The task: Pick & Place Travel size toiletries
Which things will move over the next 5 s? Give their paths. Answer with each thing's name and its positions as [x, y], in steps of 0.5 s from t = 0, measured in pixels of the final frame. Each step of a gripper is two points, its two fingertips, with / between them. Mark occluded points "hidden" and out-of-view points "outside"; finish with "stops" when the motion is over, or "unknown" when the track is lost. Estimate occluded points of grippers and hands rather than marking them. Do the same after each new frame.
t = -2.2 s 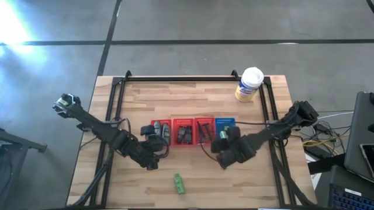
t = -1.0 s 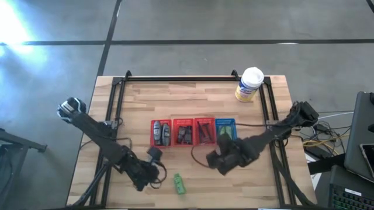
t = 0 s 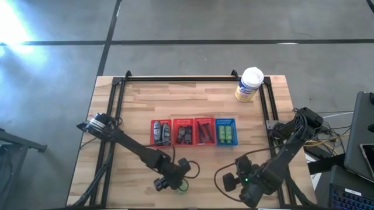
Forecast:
small green bottle: [180, 184] [185, 178] [189, 172] [192, 167] [193, 164] [195, 160] [209, 148] [224, 133] stops
robot's left gripper: [185, 179]/[176, 186] [180, 178]/[175, 183] [188, 167]/[185, 174] [193, 157]/[191, 165] [194, 156]/[192, 163] [194, 154]/[192, 162] [180, 145]/[179, 156] [166, 139]/[167, 150] [157, 136]/[160, 146] stops
robot's right gripper: [224, 178]/[236, 174] [224, 178]/[236, 174] [206, 172]/[216, 169] [195, 168]/[204, 165] [194, 164]/[201, 162] [197, 163]/[200, 163] [213, 153]/[216, 153] [227, 136]/[231, 136] [226, 132]/[232, 132] [219, 139]/[228, 137] [190, 156]/[195, 146]

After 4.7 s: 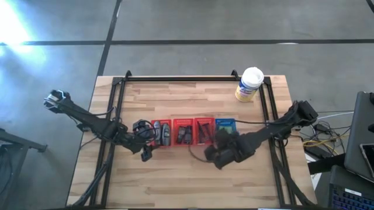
robot's left gripper: [158, 136]/[160, 146] [158, 136]/[161, 146] [159, 140]/[161, 149] [163, 144]/[163, 154] [164, 144]/[164, 154] [167, 129]/[167, 139] [146, 113]/[144, 123] [139, 115]/[137, 125] stops
robot's right gripper: [210, 144]/[219, 139] [188, 149]/[193, 140] [189, 153]/[190, 143] [191, 153]/[190, 147] [227, 132]/[226, 128] [245, 128]/[243, 125] [239, 132]/[238, 131] [238, 134]/[237, 133] stops

